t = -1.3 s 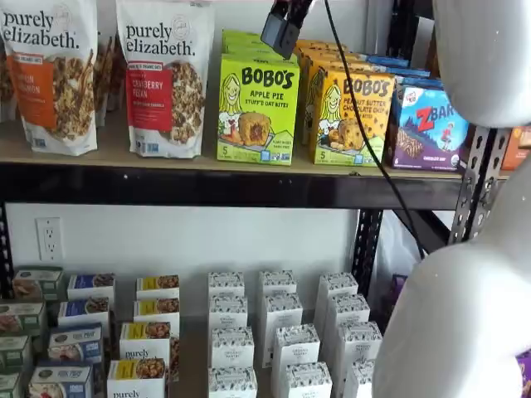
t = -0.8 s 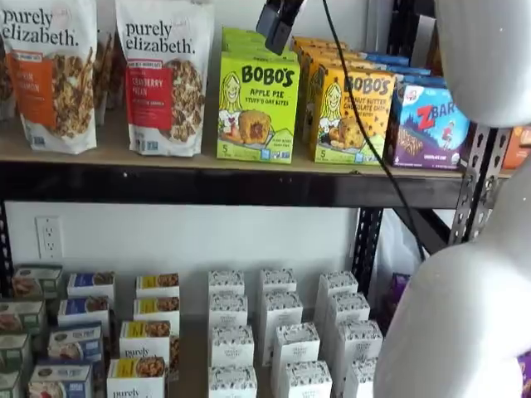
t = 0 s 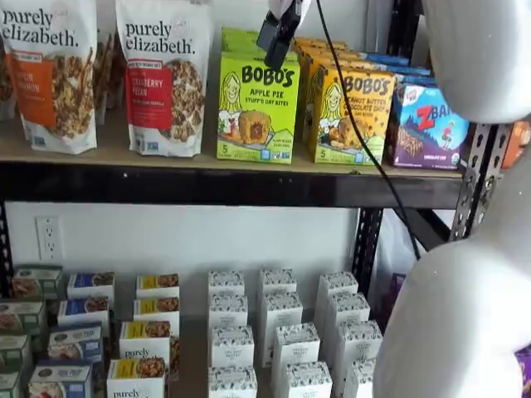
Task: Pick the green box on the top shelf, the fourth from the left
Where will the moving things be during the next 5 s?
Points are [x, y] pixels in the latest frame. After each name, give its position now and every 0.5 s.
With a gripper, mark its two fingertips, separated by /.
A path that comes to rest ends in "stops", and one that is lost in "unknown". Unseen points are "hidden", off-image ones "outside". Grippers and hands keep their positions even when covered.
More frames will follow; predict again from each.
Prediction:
white gripper with black fingers: [272, 67]/[264, 47] [272, 76]/[264, 55] [273, 83]/[265, 61] [273, 92]/[265, 69] [273, 98]/[266, 75] [272, 100]/[267, 80] [272, 99]/[268, 84] [271, 98]/[268, 86] [270, 97]/[267, 86] [271, 96]/[269, 85] [275, 93]/[272, 82]

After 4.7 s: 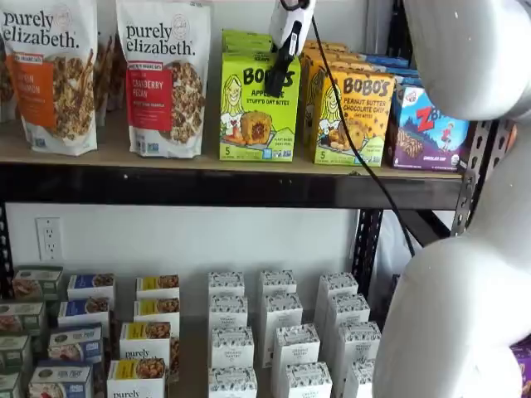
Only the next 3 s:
green Bobo's apple pie box: [259, 106] [263, 104] [269, 102] [279, 103] [292, 111] [304, 124] [314, 135]
white gripper with black fingers: [272, 95]/[270, 85] [276, 91]/[274, 80] [283, 88]/[280, 77] [294, 87]/[291, 76] [308, 94]/[304, 83] [321, 107]/[317, 95] [332, 117]/[327, 104]

